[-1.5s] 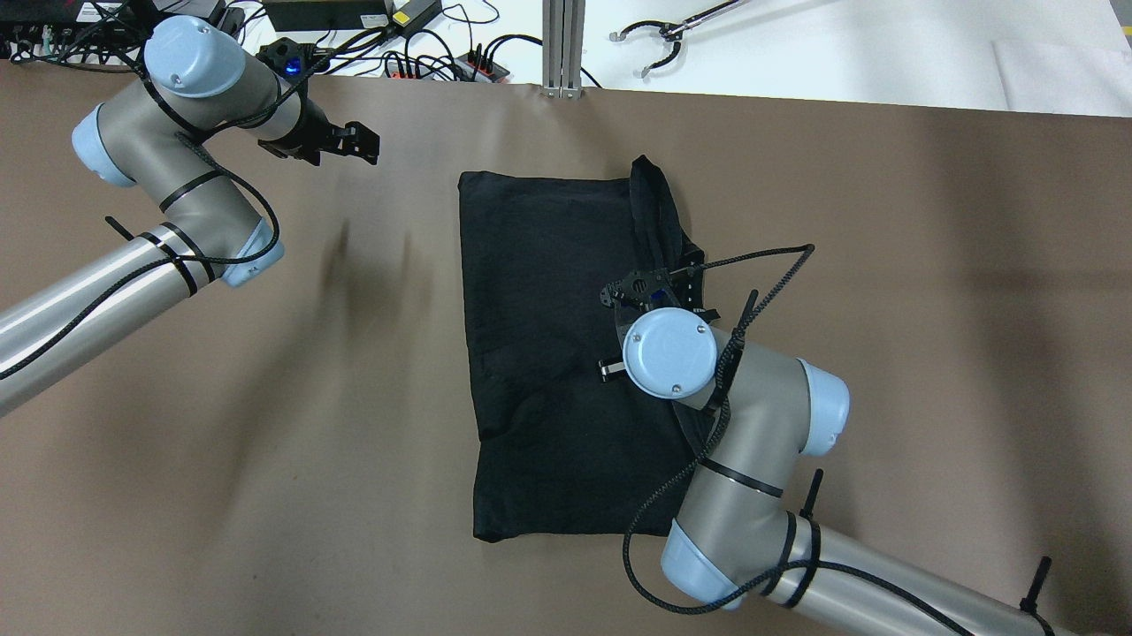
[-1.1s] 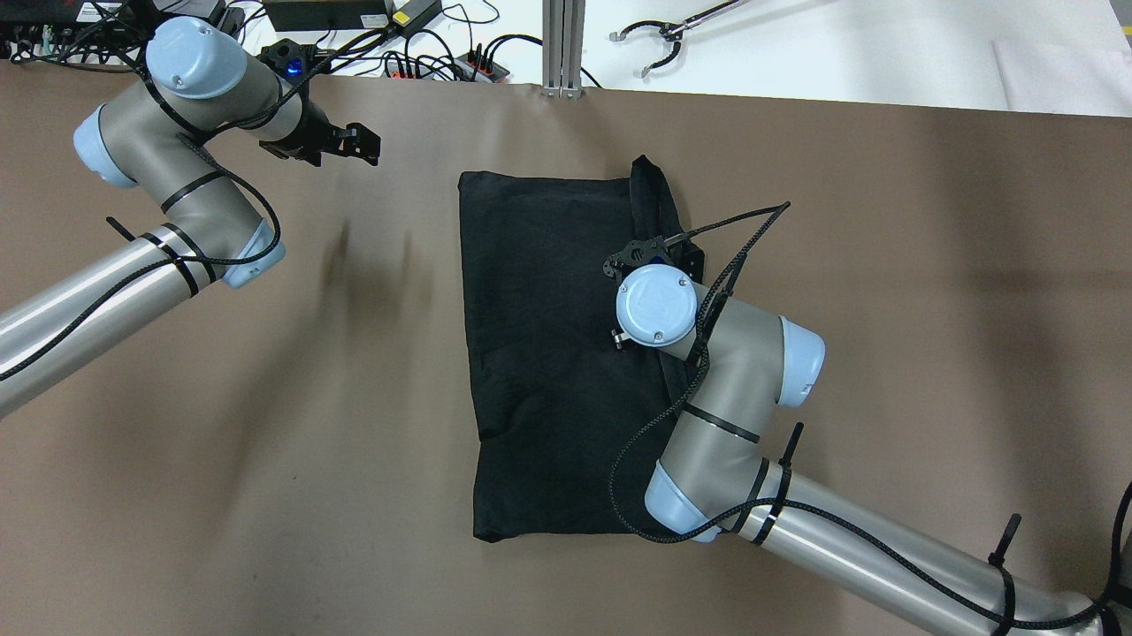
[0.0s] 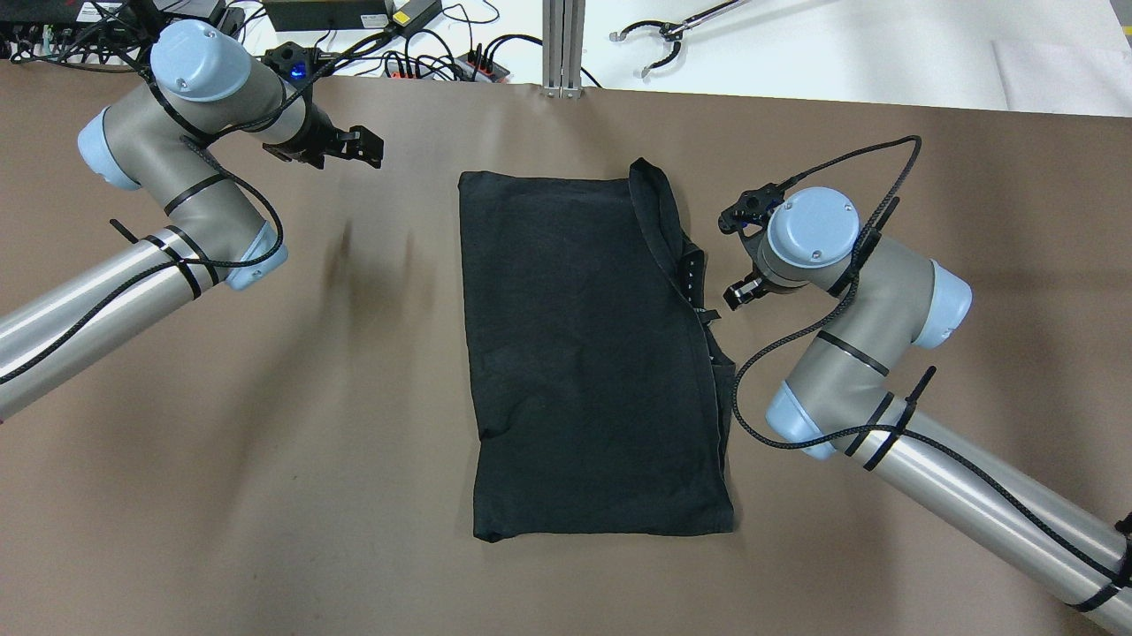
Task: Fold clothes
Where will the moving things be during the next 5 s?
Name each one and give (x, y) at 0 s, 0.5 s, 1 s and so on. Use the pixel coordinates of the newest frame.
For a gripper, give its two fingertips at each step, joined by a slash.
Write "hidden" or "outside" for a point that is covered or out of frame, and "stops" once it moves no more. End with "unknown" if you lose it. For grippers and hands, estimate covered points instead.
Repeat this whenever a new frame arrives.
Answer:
black T-shirt: (592, 359) (592, 359) (592, 359) (592, 359) (592, 359) (592, 359) (589, 361) (581, 371) (571, 383) stops
robot's left gripper: (327, 163)/(379, 163) (347, 190)/(399, 182) (374, 357)/(425, 335) (443, 496)/(491, 465) (473, 514)/(518, 480) (481, 527)/(519, 499) (502, 514)/(506, 511) (476, 525)/(478, 524) (470, 540)/(472, 539) stops
robot's right gripper: (746, 296)/(796, 267) (713, 290)/(770, 276) (690, 277)/(749, 289) (688, 267)/(741, 293) (689, 266)/(742, 294) (689, 266)/(743, 294) (691, 274)/(744, 302) (669, 352)/(722, 377) (678, 441)/(728, 468) (663, 468)/(705, 496) (660, 476)/(699, 501)

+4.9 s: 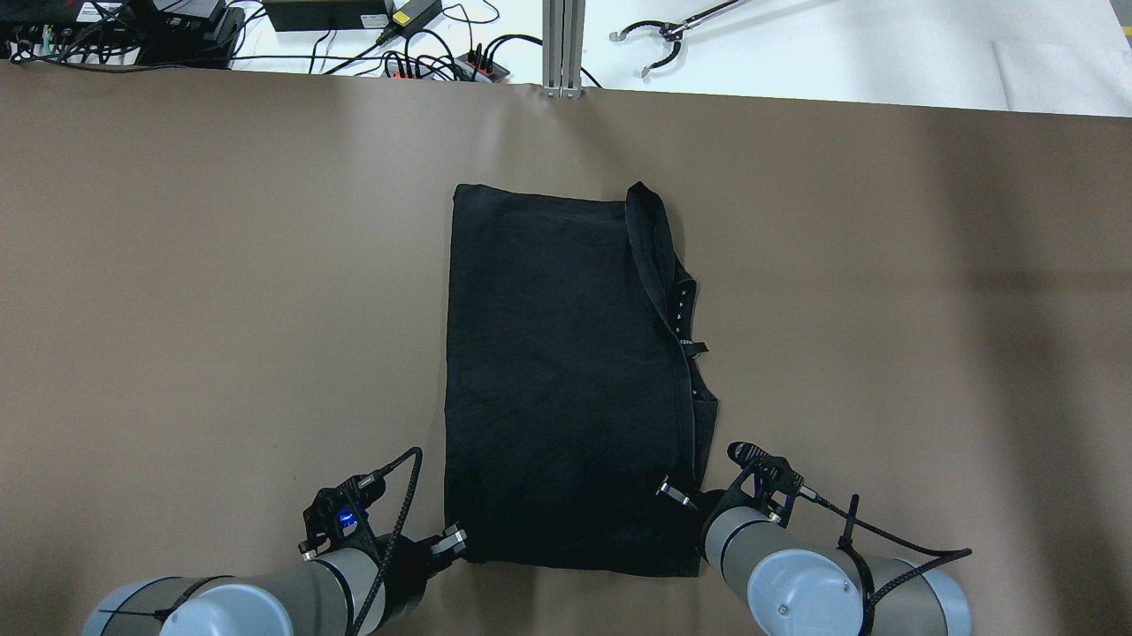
black T-shirt: (571, 383) (571, 383) (570, 385) (570, 410) (570, 422) (562, 382) (555, 344) (557, 331) (558, 319) (559, 309) (559, 309)
robot's left gripper: (470, 540)/(473, 539) (471, 541)/(473, 539) (472, 540)/(474, 539) (477, 542)/(479, 541) (458, 536)/(460, 534) (442, 370)/(444, 368) (455, 255)/(457, 254) (477, 202)/(482, 200) (472, 173)/(512, 155) (453, 177)/(510, 152) (439, 187)/(495, 162)
robot's right gripper: (661, 475)/(700, 501) (665, 483)/(687, 498) (672, 500)/(675, 502) (666, 513)/(669, 515) (684, 558)/(688, 560) (654, 433)/(658, 435) (647, 332)/(651, 334) (656, 274)/(667, 279) (634, 220)/(687, 247) (571, 317)/(611, 339) (588, 356)/(589, 357)

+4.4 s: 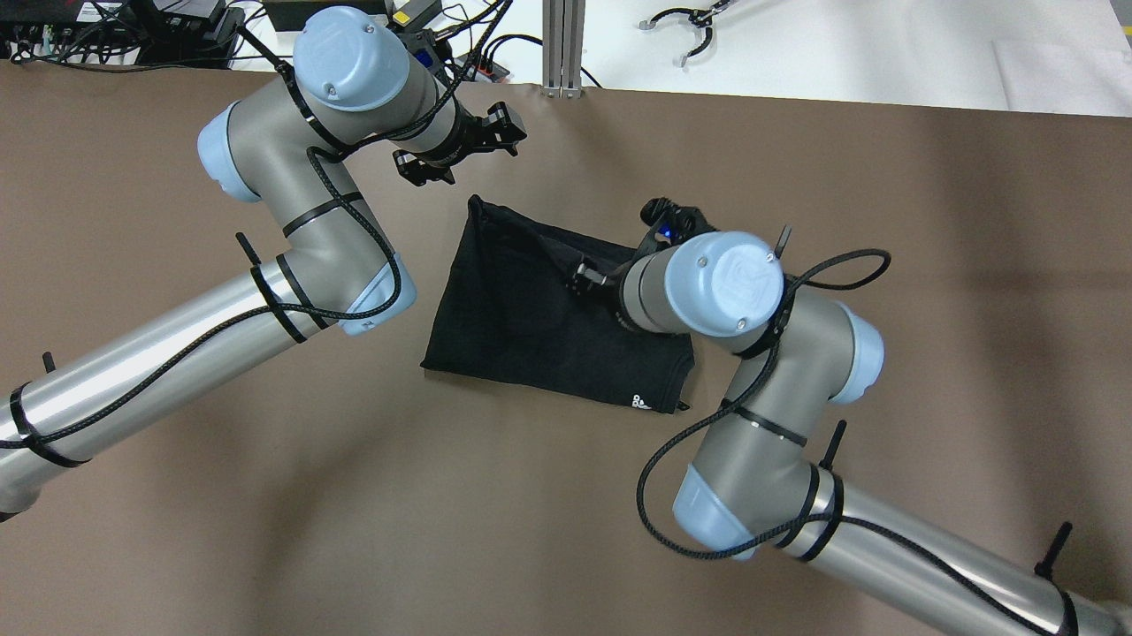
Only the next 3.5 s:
black T-shirt: (559, 309) (559, 309) (560, 308) (561, 305) (562, 304) (562, 304) (576, 292) (621, 254)
metal reacher claw tool: (697, 23) (697, 23) (702, 21) (716, 14) (741, 8) (741, 7) hidden (736, 92)
robot's left gripper: (455, 176)/(512, 150) (442, 184)/(498, 159) (430, 194)/(485, 170) (425, 199)/(479, 175) (426, 198)/(480, 173) (285, 164)/(342, 150) outside/(15, 103) outside
robot's right gripper: (577, 287)/(630, 317) (585, 362)/(586, 363) (610, 292)/(611, 292) (704, 186)/(705, 186) (735, 162)/(740, 163) (862, 191)/(919, 182) outside outside

